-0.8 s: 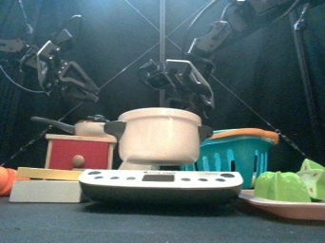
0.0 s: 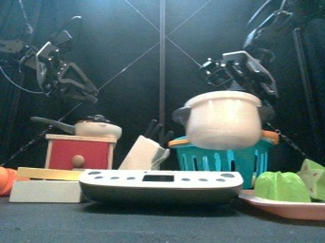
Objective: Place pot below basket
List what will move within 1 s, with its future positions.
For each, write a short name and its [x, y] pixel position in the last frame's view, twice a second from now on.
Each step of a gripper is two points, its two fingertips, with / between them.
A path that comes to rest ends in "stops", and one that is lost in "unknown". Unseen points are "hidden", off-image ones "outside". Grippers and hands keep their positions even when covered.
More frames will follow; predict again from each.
cream toy pot: [223, 120] [275, 142] [271, 163]
right gripper: [238, 113]/[242, 113] [283, 135]/[288, 135] [280, 155]/[285, 155]

